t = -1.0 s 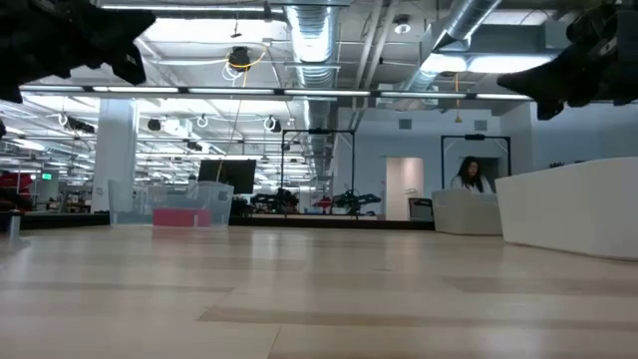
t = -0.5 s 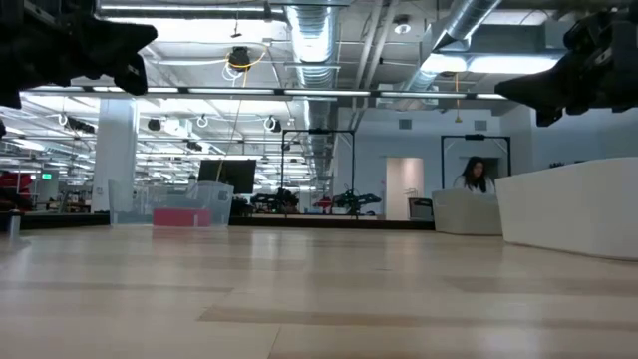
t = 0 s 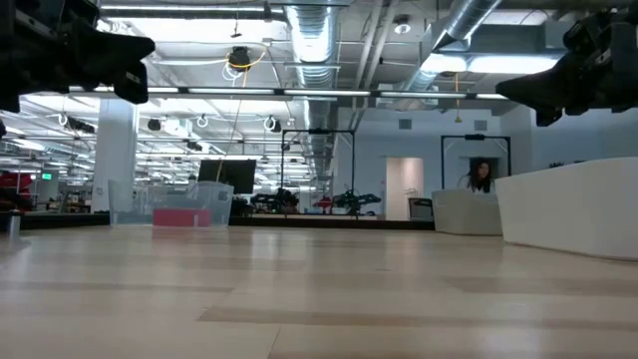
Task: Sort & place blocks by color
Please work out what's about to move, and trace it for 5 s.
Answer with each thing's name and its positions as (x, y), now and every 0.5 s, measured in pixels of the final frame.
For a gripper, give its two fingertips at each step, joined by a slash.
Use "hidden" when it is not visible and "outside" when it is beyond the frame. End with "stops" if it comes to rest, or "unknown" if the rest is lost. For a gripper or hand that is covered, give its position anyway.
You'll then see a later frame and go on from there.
robot's left gripper: (153, 48)/(153, 48) (150, 59)/(150, 59) (137, 49)/(137, 49) (140, 60)/(140, 60) stops

